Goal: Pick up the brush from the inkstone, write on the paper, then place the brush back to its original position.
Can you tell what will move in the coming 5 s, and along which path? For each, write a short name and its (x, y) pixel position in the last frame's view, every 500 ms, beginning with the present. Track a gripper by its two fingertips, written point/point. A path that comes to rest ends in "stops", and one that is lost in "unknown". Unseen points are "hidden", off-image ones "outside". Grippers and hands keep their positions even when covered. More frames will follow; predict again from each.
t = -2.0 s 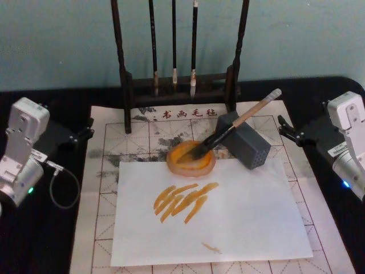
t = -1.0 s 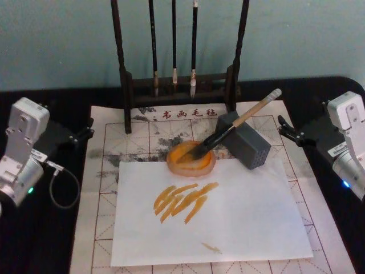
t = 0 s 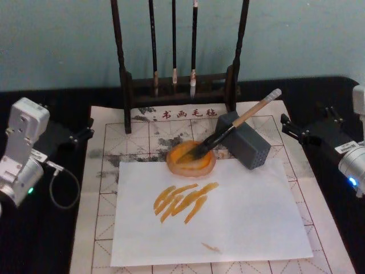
robot's right gripper: (284, 115)/(316, 104) (273, 115)/(301, 110) (270, 110)/(294, 110) (270, 109)/(294, 110) (271, 108)/(294, 111) (275, 103)/(292, 112) (268, 101)/(281, 113) (261, 97)/(272, 111) (256, 95)/(267, 110) stops

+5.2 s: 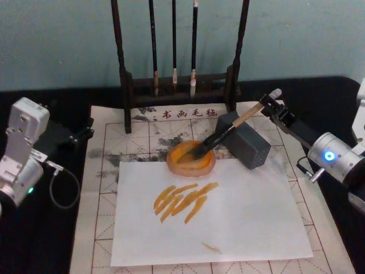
large calligraphy brush with wooden handle: (226, 130) (226, 129) (226, 129) (226, 129) (227, 128) (229, 125) (232, 124) (232, 134) (229, 149) (225, 161) (222, 170)
robot's right gripper: (256, 92)/(266, 108) (257, 94)/(264, 105) (260, 98)/(263, 103) (261, 99)/(263, 102) (261, 99)/(263, 102) (266, 95)/(267, 98) (269, 94)/(271, 97) (268, 101)/(269, 103) (263, 110)/(264, 113) (255, 120)/(256, 122) (250, 128)/(251, 129)

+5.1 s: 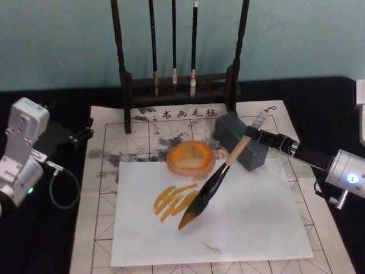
large calligraphy brush with wooden handle: (222, 172) (217, 174) (212, 175) (210, 174) (212, 171) (214, 168) (217, 165) (223, 159) (228, 154) (230, 144) (231, 138)
robot's right gripper: (249, 129)/(250, 130) (243, 130)/(245, 131) (238, 132)/(240, 133) (236, 132)/(238, 133) (236, 132)/(238, 133) (238, 130)/(240, 130) (244, 123)/(246, 124) (251, 120)/(253, 121) (256, 115)/(258, 116) (262, 105)/(264, 107) (264, 101)/(266, 104)

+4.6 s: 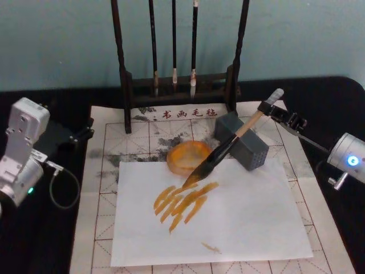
large calligraphy brush with wooden handle: (231, 141) (232, 138) (232, 132) (231, 129) (228, 130) (227, 131) (227, 132) stops
robot's right gripper: (263, 104)/(264, 106) (264, 101)/(266, 103) (267, 96)/(269, 99) (264, 97)/(266, 100) (262, 99)/(264, 101) (261, 102)/(264, 104) (262, 103)/(264, 106) (262, 105)/(265, 107) (262, 105)/(265, 107) (258, 100)/(267, 110) (256, 98)/(270, 112)

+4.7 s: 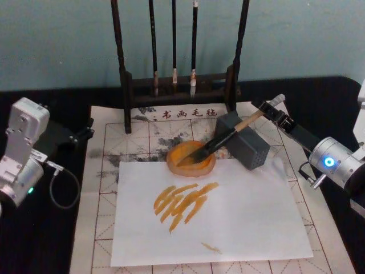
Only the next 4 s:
robot's right gripper: (257, 99)/(268, 111) (256, 98)/(270, 112) (262, 97)/(278, 108) (280, 115)/(305, 111) (278, 126)/(305, 119) stops

